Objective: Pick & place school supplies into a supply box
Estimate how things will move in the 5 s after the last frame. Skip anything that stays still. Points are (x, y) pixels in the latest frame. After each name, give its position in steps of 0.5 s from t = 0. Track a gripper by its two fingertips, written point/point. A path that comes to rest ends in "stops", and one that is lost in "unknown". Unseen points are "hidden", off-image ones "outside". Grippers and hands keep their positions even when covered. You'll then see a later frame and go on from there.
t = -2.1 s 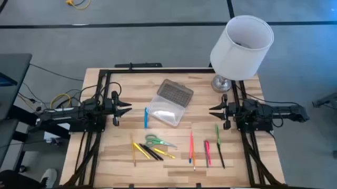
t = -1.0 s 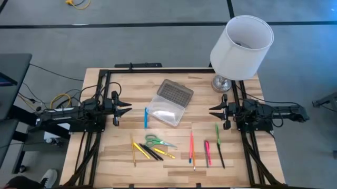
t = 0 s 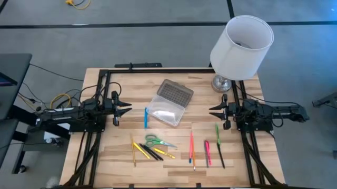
robot's left gripper: (132, 105)/(132, 108) (132, 105)/(132, 108) (132, 105)/(132, 108) (132, 105)/(132, 108) (132, 105)/(132, 108) (132, 105)/(132, 108) (132, 107)/(132, 110) (132, 103)/(132, 105) (132, 105)/(132, 108) (134, 108)/(134, 110) (130, 117)/(129, 120)

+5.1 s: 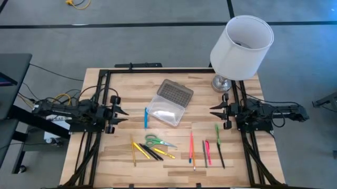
robot's left gripper: (128, 115)/(128, 118) (134, 124)/(133, 127) (146, 133)/(145, 136) (146, 145)/(145, 148) (146, 146)/(145, 149) (148, 147)/(148, 150) (148, 144)/(148, 147) (148, 143)/(148, 146) (148, 149)/(147, 151) (143, 149)/(142, 152) (142, 150)/(142, 152)

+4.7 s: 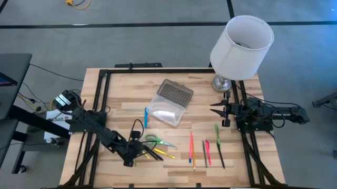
yellow marker: (141, 151) (141, 151) (142, 151) (142, 151) (142, 150) (143, 149) (144, 149) (153, 136) (159, 117) (164, 107) (166, 110)
yellow pencil: (133, 150) (133, 150) (133, 150) hidden hidden hidden (111, 159) stops
robot's left gripper: (142, 150)/(142, 152) (143, 150)/(142, 152) (143, 150)/(142, 152) (143, 151)/(143, 153) (141, 150)/(140, 153) (141, 151)/(141, 151) (145, 152)/(145, 152) (156, 133)/(156, 133) (167, 112)/(167, 112) (166, 109)/(166, 110) (166, 108)/(166, 111)
robot's right gripper: (210, 109)/(210, 106) (210, 109)/(210, 106) (210, 112)/(209, 109) (211, 119)/(210, 116) stops

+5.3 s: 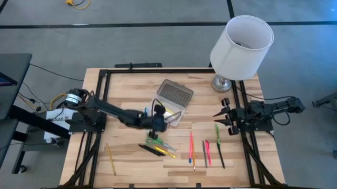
robot's left gripper: (167, 120)/(166, 123) (164, 142)/(164, 144) (156, 158)/(155, 160) (149, 164)/(148, 167) (151, 157)/(151, 160) (152, 155)/(152, 157) stops
robot's right gripper: (214, 121)/(213, 117) (213, 133)/(212, 129) (196, 141)/(194, 137) (186, 140)/(185, 136) (202, 138)/(203, 135) (214, 134)/(216, 132) (218, 134)/(220, 132) (218, 135)/(220, 133) (217, 136)/(219, 134) stops

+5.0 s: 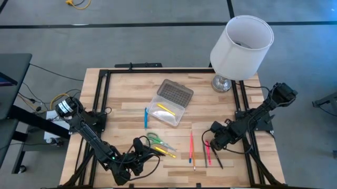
green pen: hidden hidden (208, 130) (193, 121) (177, 111) (170, 111) (165, 118) stops
robot's left gripper: (154, 152)/(153, 155) (153, 152)/(153, 155) (153, 152)/(153, 154) (153, 152)/(153, 154) (152, 150)/(152, 153) (153, 144)/(153, 146) (153, 136)/(153, 139) (146, 122)/(147, 124) (146, 118)/(147, 120) stops
robot's right gripper: (217, 134)/(217, 134) (216, 134)/(216, 133) (209, 132)/(209, 132) (191, 121)/(191, 121) (173, 110)/(173, 110) (169, 108)/(169, 107) (168, 110)/(169, 106) (177, 116)/(178, 112) (190, 126)/(191, 122) (198, 129)/(199, 125) (198, 129)/(200, 125)

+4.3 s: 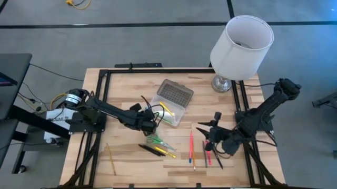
robot's left gripper: (146, 116)/(147, 118) (146, 116)/(147, 118) (144, 123)/(145, 126) (148, 119)/(150, 122) (144, 119)/(145, 122) (139, 122)/(140, 125) (136, 119)/(136, 122) (138, 119)/(137, 122) (136, 122)/(136, 124) (135, 123)/(135, 124) (137, 130)/(137, 131)

